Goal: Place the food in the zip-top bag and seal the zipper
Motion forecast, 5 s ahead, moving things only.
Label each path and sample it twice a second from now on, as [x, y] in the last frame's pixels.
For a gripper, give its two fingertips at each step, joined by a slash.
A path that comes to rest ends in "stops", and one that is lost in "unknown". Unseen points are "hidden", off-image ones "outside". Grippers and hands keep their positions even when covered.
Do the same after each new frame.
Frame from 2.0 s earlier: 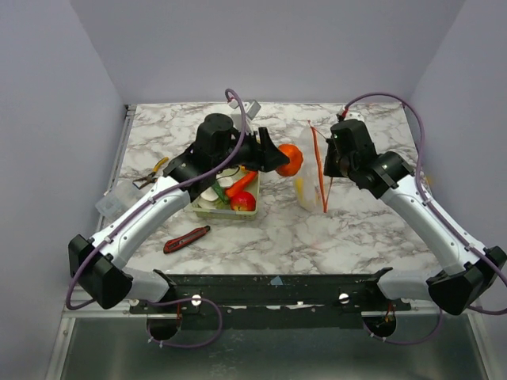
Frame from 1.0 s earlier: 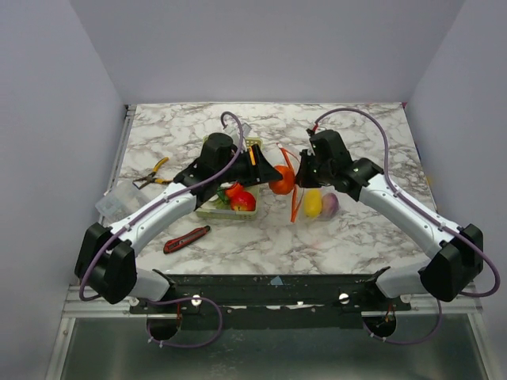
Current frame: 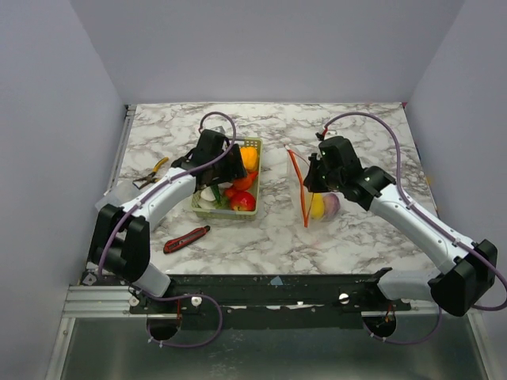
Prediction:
clear zip-top bag with orange zipper: [313, 190] [309, 190] [308, 191] [309, 191] [310, 190] [314, 192] [315, 185] [315, 175] [315, 175] [318, 177] [323, 175]
yellow lemon: [316, 206] [312, 205] [310, 205] [312, 206] [314, 208] [315, 211] [317, 206] [319, 198] [318, 198] [318, 195] [319, 191]
purple onion: [330, 205] [325, 206] [323, 206] hidden hidden hidden hidden hidden hidden [320, 205] [321, 200]
robot's left gripper: [225, 179]/[247, 174] [271, 165]/[286, 165] [289, 167]/[296, 167] [299, 161]/[301, 161] [297, 167]/[297, 167] [298, 174]/[298, 174] [279, 178]/[290, 179] [291, 187]/[301, 185] [312, 182]/[317, 181] [321, 182]/[325, 181] [301, 171]/[301, 171]
robot's right gripper: [305, 182]/[305, 182] [301, 180]/[301, 180] [300, 180]/[300, 180] [300, 179]/[300, 179] [313, 179]/[317, 179] [318, 174]/[323, 174] [321, 167]/[321, 167] [325, 161]/[325, 161] [324, 161]/[324, 161] [323, 162]/[323, 162] [353, 167]/[353, 167]

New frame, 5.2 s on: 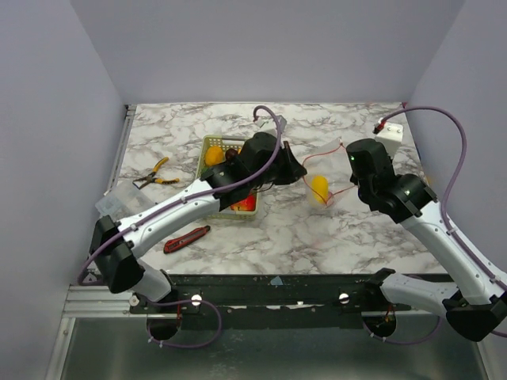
clear zip-top bag with orange zipper: [326, 174] [345, 199] [341, 204] [340, 204] [340, 204] [340, 204] [338, 203] [336, 201] [330, 199] [329, 198] [317, 196]
small orange pumpkin: hidden hidden hidden [245, 180] [245, 180] [246, 172] [272, 176] [314, 191] [309, 190] [309, 189] [307, 185]
yellow lemon: [319, 188] [351, 213] [347, 217] [347, 217] [347, 217] [347, 217] [344, 216] [339, 214] [332, 213] [330, 212] [315, 210]
purple onion: [322, 197] [364, 219] [363, 222] [362, 222] [362, 222] [362, 222] [359, 221] [353, 218] [348, 218] [344, 218] [330, 216]
robot's left gripper: [306, 171]/[306, 171] [314, 197]/[315, 196] [283, 191]/[297, 190] [234, 167]/[255, 166] [230, 178]/[253, 176] [234, 179]/[250, 177] [273, 175]/[285, 175] [306, 192]/[318, 193] [298, 189]/[314, 190] [301, 188]/[314, 189] [301, 192]/[314, 195]
robot's right gripper: [364, 166]/[364, 166] [352, 180]/[352, 180] [334, 183]/[334, 183] [332, 183]/[332, 183] [333, 184]/[333, 184] [333, 184]/[333, 184] [330, 183]/[330, 183] [327, 179]/[327, 179] [322, 180]/[322, 180] [321, 178]/[321, 178] [319, 175]/[319, 175]

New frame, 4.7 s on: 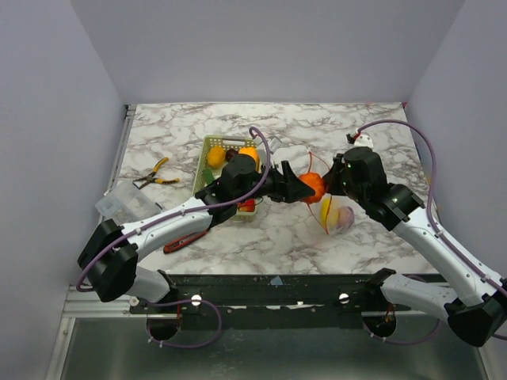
clear zip-top bag with orange zipper: [330, 197] [309, 196] [304, 192] [301, 192] [302, 190] [305, 191] [318, 195] [331, 198] [338, 200] stops
small orange pumpkin: [311, 188] [304, 184] [297, 182] [301, 197] [307, 207] [310, 208] [325, 208] [339, 209] [346, 210] stops
yellow lemon: [330, 212] [305, 209] [301, 206] [298, 205] [301, 202] [304, 202] [317, 205] [330, 208] [337, 208] stops
purple onion: [344, 218] [321, 215] [316, 215] [314, 214] [315, 214] [318, 214] [332, 216] [346, 217] [352, 218] stops
robot's left gripper: [304, 189]/[315, 192] [295, 188]/[310, 191] [288, 183]/[303, 182] [281, 180]/[304, 179] [261, 174]/[281, 176] [291, 185]/[291, 185] [301, 187]/[301, 187] [295, 185]/[301, 185] [251, 183]/[270, 186] [230, 194]/[252, 197] [231, 202]/[248, 204]
robot's right gripper: [322, 178]/[322, 178] [311, 176]/[312, 176] [307, 175]/[307, 175] [308, 173]/[308, 173] [310, 174]/[310, 174] [318, 173]/[318, 173] [335, 180]/[335, 180] [340, 173]/[340, 173] [338, 181]/[338, 181] [336, 182]/[336, 182] [334, 183]/[334, 183]

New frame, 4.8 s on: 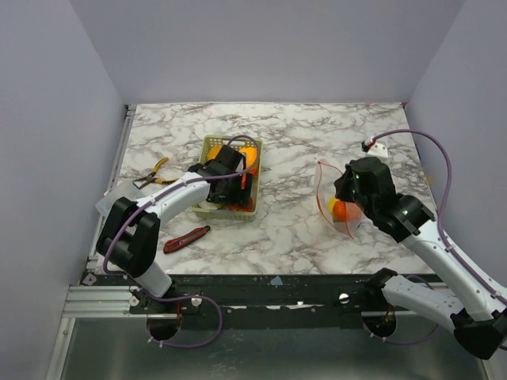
clear zip-top bag with orange zipper: [339, 200] [337, 200] [335, 200] [317, 195] [306, 192] [306, 195] [300, 195] [299, 193] [299, 193] [299, 194] [316, 194]
small orange pumpkin: [345, 211] [344, 211] [343, 211] [321, 211] [310, 211] [315, 208] [308, 209] [308, 210] [303, 213] [297, 215] [323, 215]
yellow lemon: [337, 208] [335, 209] [334, 209] hidden hidden [307, 204] [300, 205] [300, 206] [292, 206] [282, 207] [318, 206]
purple onion: [352, 218] [351, 219] [349, 219] [317, 222] [303, 221] [319, 219] [312, 221] [312, 221] [303, 223] [291, 226] [327, 224]
red apple: [241, 203] [251, 190] [262, 177] [295, 181] [304, 188] [296, 185] [299, 184] [300, 190] [297, 187] [292, 182] [321, 182]
robot's left gripper: [229, 203]/[248, 205] [232, 198]/[247, 199] [250, 179]/[263, 181] [302, 187]/[308, 198] [289, 192]/[300, 199] [287, 181]/[301, 188] [287, 184]/[302, 185] [280, 177]/[298, 179] [269, 187]/[282, 189] [297, 190]/[297, 190] [280, 184]/[294, 185]
robot's right gripper: [336, 182]/[336, 182] [333, 182]/[333, 182] [330, 182]/[330, 182] [318, 179]/[318, 179] [317, 177]/[317, 177] [312, 175]/[312, 175] [308, 176]/[308, 176] [311, 176]/[311, 176] [313, 175]/[313, 175] [317, 174]/[317, 174] [330, 175]/[330, 175]

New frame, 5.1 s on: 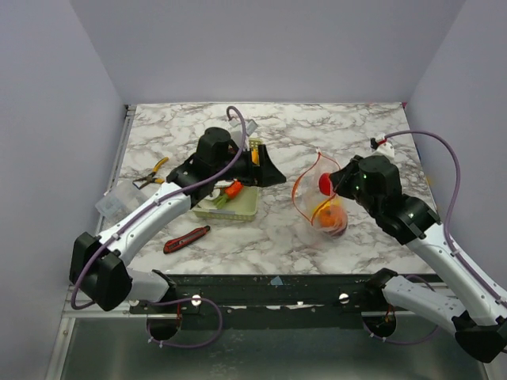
small orange pumpkin: [330, 217] [318, 218] [322, 220] [325, 221] [327, 222] [326, 222] [324, 221] [321, 219] [320, 218] stops
yellow lemon: [326, 209] [312, 208] [315, 209] [317, 209] [319, 211] [319, 211] [316, 209] [314, 208] [312, 207] hidden hidden
purple onion: [337, 226] [319, 226] [322, 227] [324, 229] [326, 229] [326, 228] [323, 227] [321, 226] [320, 227] [319, 225] [320, 222]
red apple: [329, 184] [309, 186] [314, 187] [318, 188] [318, 189] [318, 189] [315, 189] [312, 187] [314, 186] [315, 183] [314, 181]
yellow bell pepper: [248, 158] [248, 158] [248, 159] [248, 160] [249, 159] [247, 154] [262, 156] [275, 161] [295, 178] [308, 189] [311, 194]
robot's left gripper: [269, 176]/[285, 178] [229, 149]/[251, 148] [235, 153]/[252, 151] [239, 157]/[255, 154] [242, 162]/[252, 160] [239, 154]/[249, 151] [247, 149]/[257, 148] [268, 160]/[277, 164] [284, 177]/[292, 183] [299, 181]/[309, 183] [296, 186]/[313, 189]

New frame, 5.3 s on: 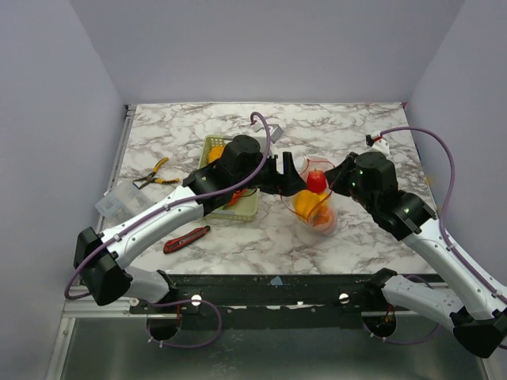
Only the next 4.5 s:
small orange pumpkin: [321, 218] [320, 217] [318, 217] [317, 223] [316, 228] stops
purple onion: [323, 225] [321, 224] [319, 224] [315, 230] [311, 237] [309, 241] stops
red apple: [316, 181] [313, 182] [310, 182] [307, 189] [304, 195] [303, 198] stops
yellow-orange round fruit: [217, 157] [217, 157] [217, 157] hidden hidden hidden [217, 157] [216, 155] [221, 150] [260, 150]
robot's left gripper: [287, 181]/[307, 186] [271, 182]/[287, 186] [300, 196]/[300, 196] [305, 197]/[305, 197] [280, 179]/[292, 181] [233, 167]/[250, 161] [213, 153]/[232, 150] [209, 160]/[223, 161] [209, 146]/[219, 146] [259, 159]/[267, 160]

